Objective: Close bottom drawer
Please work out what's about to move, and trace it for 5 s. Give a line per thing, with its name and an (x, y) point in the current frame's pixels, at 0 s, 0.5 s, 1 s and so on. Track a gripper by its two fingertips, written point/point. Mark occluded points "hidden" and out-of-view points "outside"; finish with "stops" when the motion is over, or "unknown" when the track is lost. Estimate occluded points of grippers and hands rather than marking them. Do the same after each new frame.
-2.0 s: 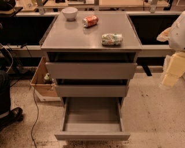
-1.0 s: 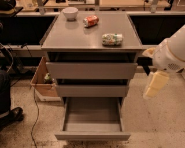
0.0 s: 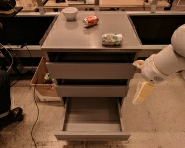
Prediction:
robot gripper with yellow fingers: (134, 64)/(135, 103) (130, 73)/(130, 111) (126, 82)/(125, 117) (122, 87)/(122, 121) (120, 90)/(120, 123) (117, 94)/(116, 124) (112, 97)/(112, 126) (111, 101)/(111, 129) (110, 104)/(110, 131) (110, 108)/(109, 134) (109, 111)/(108, 136)

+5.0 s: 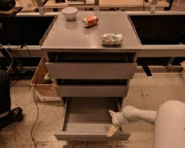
grey drawer: (92, 118) (92, 118) (92, 118) (92, 118) (92, 118) (92, 114) (92, 110) stops
robot gripper with yellow fingers: (109, 111)/(108, 136) (110, 114)/(109, 139) (111, 117)/(110, 141) (110, 118)/(109, 142) (107, 117)/(108, 138) (105, 122)/(105, 132) (104, 119)/(104, 125) (104, 120)/(104, 125) (103, 120)/(103, 125) (105, 113)/(104, 131) (108, 109)/(107, 135)

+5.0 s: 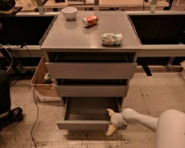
grey drawer: (92, 111) (92, 111) (92, 111) (92, 111) (92, 111) (92, 111) (92, 111) (92, 110) (92, 108) (92, 106) (92, 103)
robot gripper with yellow fingers: (108, 109)/(107, 135) (107, 114)/(106, 131) (107, 121)/(106, 127) (107, 124)/(106, 126) (106, 125)/(106, 127) (105, 127)/(105, 128) (103, 129)/(103, 131) (101, 128)/(101, 129) (98, 125)/(98, 126) (95, 121)/(95, 122) (92, 116)/(92, 118)

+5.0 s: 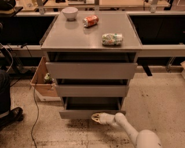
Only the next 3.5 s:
grey drawer: (92, 103) (92, 101) (92, 100) (92, 98) stops
robot gripper with yellow fingers: (92, 116)/(92, 118) (88, 113)/(88, 115) (85, 110)/(85, 112) (82, 107)/(82, 109) (79, 106)/(79, 107) (80, 106)/(80, 107) (84, 110)/(84, 112) (99, 112)/(99, 114)

